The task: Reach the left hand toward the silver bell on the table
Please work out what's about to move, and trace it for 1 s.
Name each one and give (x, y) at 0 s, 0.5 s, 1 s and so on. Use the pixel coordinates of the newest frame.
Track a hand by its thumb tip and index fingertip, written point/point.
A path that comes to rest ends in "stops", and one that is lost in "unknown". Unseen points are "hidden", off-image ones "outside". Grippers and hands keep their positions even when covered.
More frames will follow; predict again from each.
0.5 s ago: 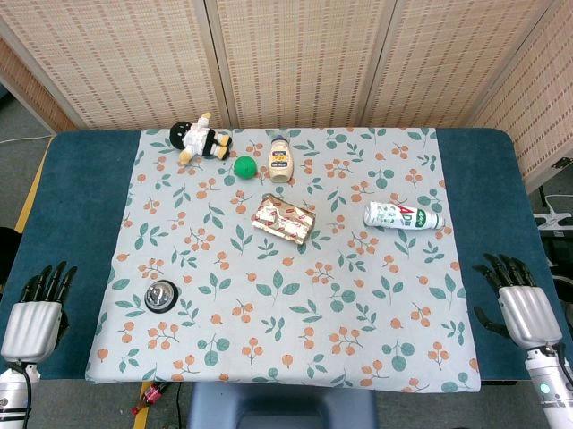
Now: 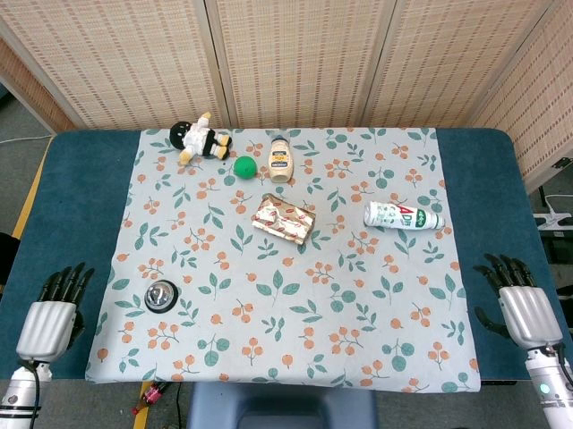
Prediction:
left robot hand: (80, 315)/(94, 269) (152, 308)/(169, 265) (168, 315)/(186, 276)

